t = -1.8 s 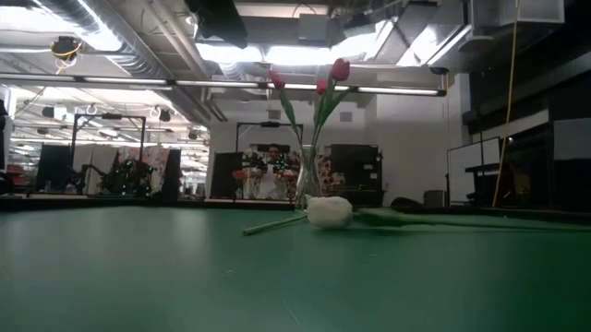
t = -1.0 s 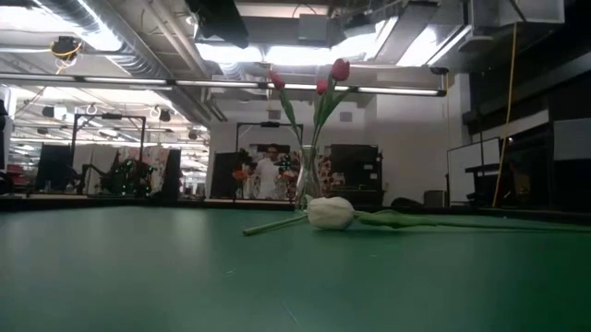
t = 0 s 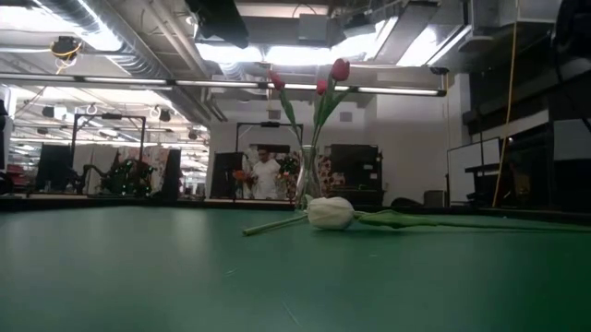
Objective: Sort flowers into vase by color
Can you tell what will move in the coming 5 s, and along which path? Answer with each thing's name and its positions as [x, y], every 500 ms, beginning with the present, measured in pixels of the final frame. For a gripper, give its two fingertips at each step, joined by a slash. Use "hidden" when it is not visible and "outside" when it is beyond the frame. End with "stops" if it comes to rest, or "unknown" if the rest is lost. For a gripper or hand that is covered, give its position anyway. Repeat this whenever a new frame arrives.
left gripper: [244, 49]/[248, 43] [254, 42]/[258, 29] [254, 41]/[258, 28] [253, 44]/[258, 31] [251, 47]/[259, 34] [250, 49]/[259, 38] [252, 48]/[262, 37] [264, 33]/[277, 18] [269, 22]/[282, 10] [273, 12]/[286, 5] [275, 4]/[287, 0]

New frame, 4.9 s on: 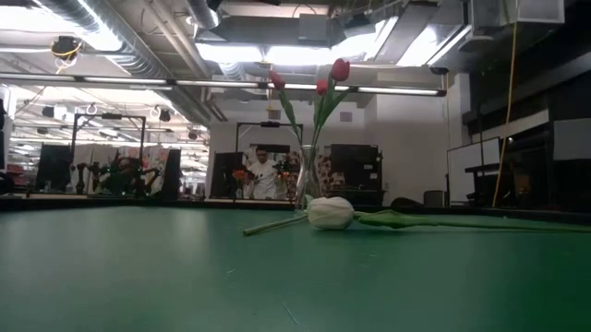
left gripper: [276, 4]/[288, 0] [273, 7]/[284, 0] [270, 10]/[281, 0] [269, 10]/[280, 0] [269, 10]/[280, 0] [268, 11]/[279, 0] [268, 11]/[279, 0] [268, 16]/[281, 3] [274, 29]/[289, 16] [276, 34]/[292, 21] [276, 34]/[292, 21]

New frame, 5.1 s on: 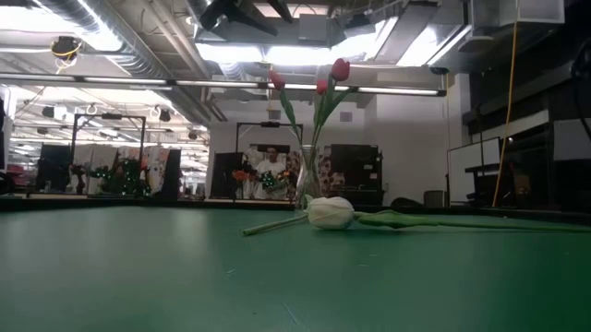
left gripper: [276, 34]/[292, 21] [276, 34]/[292, 21] [276, 34]/[292, 21] [276, 34]/[291, 22] [276, 34]/[291, 22] [276, 34]/[291, 22] [276, 34]/[291, 22] [277, 34]/[291, 22] [281, 30]/[296, 17] [289, 24]/[303, 9] [289, 24]/[303, 9]

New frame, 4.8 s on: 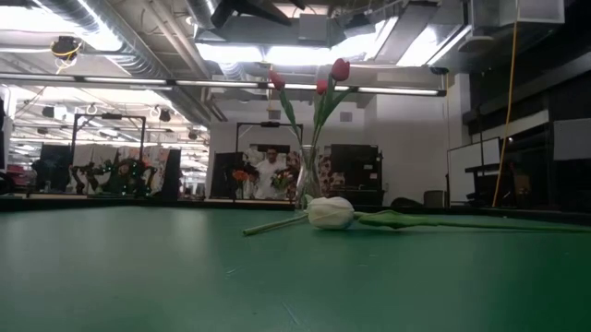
white tulip with green stem: [417, 219] [417, 219] [417, 219] [417, 219] [417, 219] [414, 219] [387, 189] [344, 97] [323, 33] [316, 17] [301, 13]
left gripper: [290, 24]/[304, 8] [287, 24]/[301, 9] [283, 26]/[297, 13] [272, 35]/[285, 22] [267, 37]/[278, 23] [266, 39]/[276, 25] [270, 29]/[281, 16] outside outside outside outside
right gripper: outside outside [435, 103]/[474, 105] [421, 176]/[462, 177] [412, 215]/[445, 219] [417, 225]/[436, 230] [399, 198]/[406, 200] [353, 108]/[358, 110] outside outside outside

